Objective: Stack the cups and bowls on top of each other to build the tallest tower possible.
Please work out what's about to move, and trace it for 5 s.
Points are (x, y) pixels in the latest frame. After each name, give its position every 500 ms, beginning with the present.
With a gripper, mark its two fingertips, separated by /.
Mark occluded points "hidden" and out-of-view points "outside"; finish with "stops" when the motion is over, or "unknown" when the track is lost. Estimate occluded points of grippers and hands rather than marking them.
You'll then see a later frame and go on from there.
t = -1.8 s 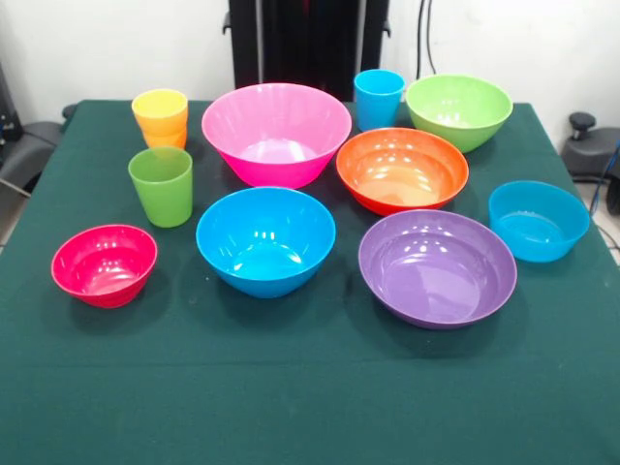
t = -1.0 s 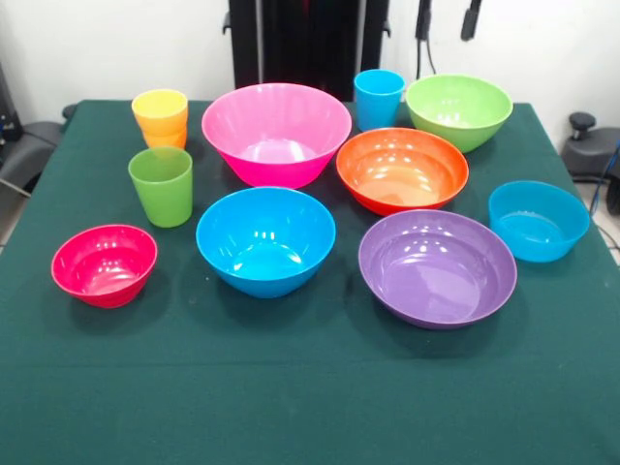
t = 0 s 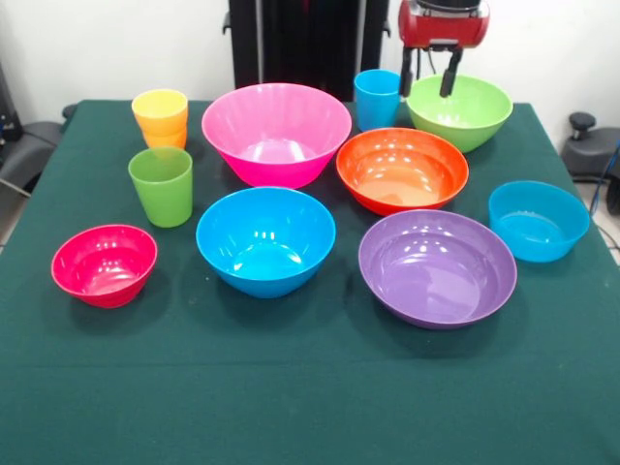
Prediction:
gripper: (444, 95)/(414, 95) (436, 104)/(407, 103) (437, 114)/(408, 113) (437, 119)/(408, 118) (430, 139)/(401, 137) (430, 148)/(402, 147) (422, 151)/(394, 150) (419, 154)/(392, 152) (429, 154)/(401, 152) (478, 141)/(448, 139) (520, 132)/(490, 129)

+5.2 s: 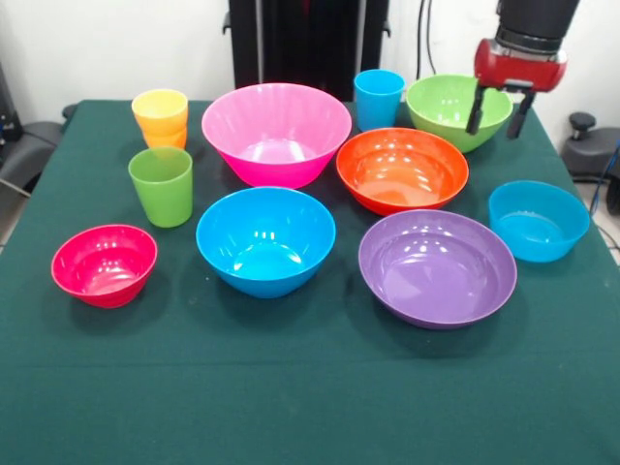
orange bowl: (402, 171) (402, 171) (402, 171) (401, 171) (400, 171) (389, 171) (387, 171) (395, 159) (413, 117) (417, 72) (376, 65)
gripper: (511, 137)/(481, 134) (480, 150)/(451, 146) (472, 161)/(443, 157) (464, 171)/(435, 166) (461, 180)/(433, 175) (444, 177)/(443, 177) (442, 175)/(441, 175) (455, 157)/(455, 157) (482, 104)/(482, 104) (488, 57)/(488, 57) (443, 51)/(443, 51)

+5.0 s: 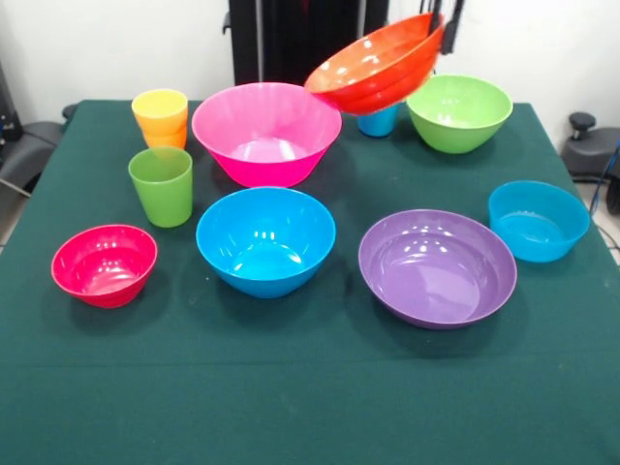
orange bowl: (376, 65) (357, 71) (368, 73) (356, 72) (345, 67) (338, 66) (329, 66) (310, 61) (272, 120) (264, 138) (264, 139)
gripper: (445, 51)/(445, 51) (419, 59)/(419, 59) (431, 59)/(431, 59) (421, 57)/(421, 57) (410, 50)/(410, 50) (400, 46)/(400, 46) (405, 48)/(405, 48) (377, 39)/(377, 39) outside outside outside

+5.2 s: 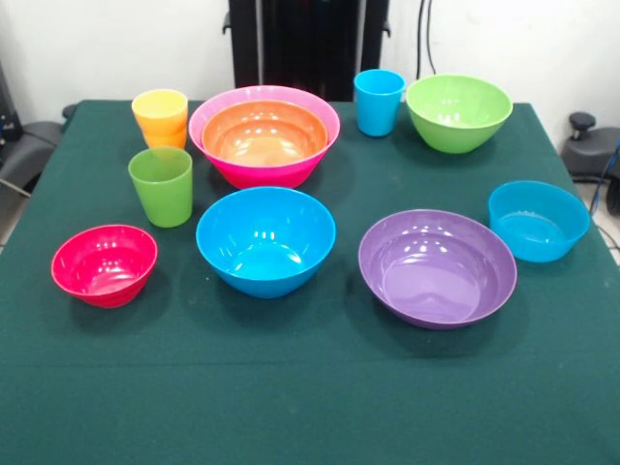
gripper: outside (422, 13)/(385, 15) (451, 41)/(417, 44) (443, 56)/(408, 59) (438, 68)/(404, 71) (440, 78)/(407, 81) (440, 79)/(406, 81) (457, 89)/(420, 90) (497, 115)/(457, 117) (549, 167)/(506, 170) (610, 233)/(563, 236)

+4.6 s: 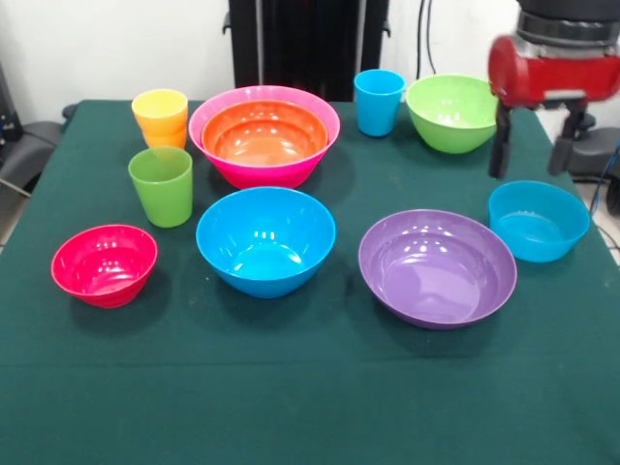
gripper: (553, 172)/(510, 174) (613, 237)/(567, 240) (603, 247)/(555, 251) (563, 240)/(515, 243) (579, 243)/(531, 246) (604, 241)/(558, 246) (605, 176)/(560, 180) (596, 165)/(550, 168) (550, 185)/(508, 190) (506, 204)/(470, 209) (481, 222)/(450, 227)

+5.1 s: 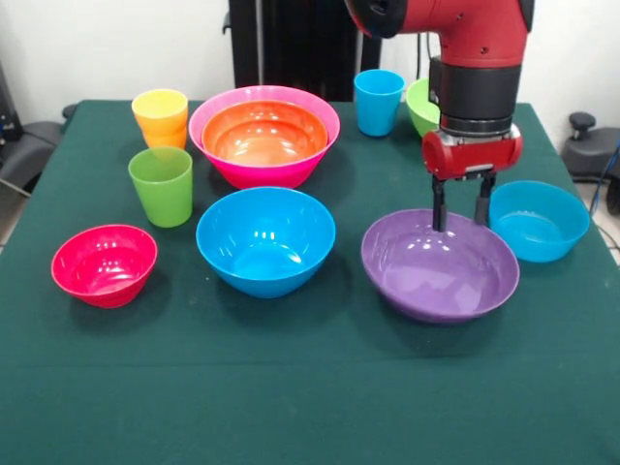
purple bowl: (440, 265) (453, 259) (452, 261) (455, 270) (459, 277) stops
gripper: (480, 223)/(450, 228) (476, 225)/(448, 230) (474, 226)/(445, 231) (470, 224)/(441, 228) (458, 209)/(427, 212) (466, 206)/(436, 211) (487, 214)/(457, 221) (517, 216)/(487, 227) (510, 208)/(481, 216) (467, 207)/(435, 205) (411, 207)/(379, 201)

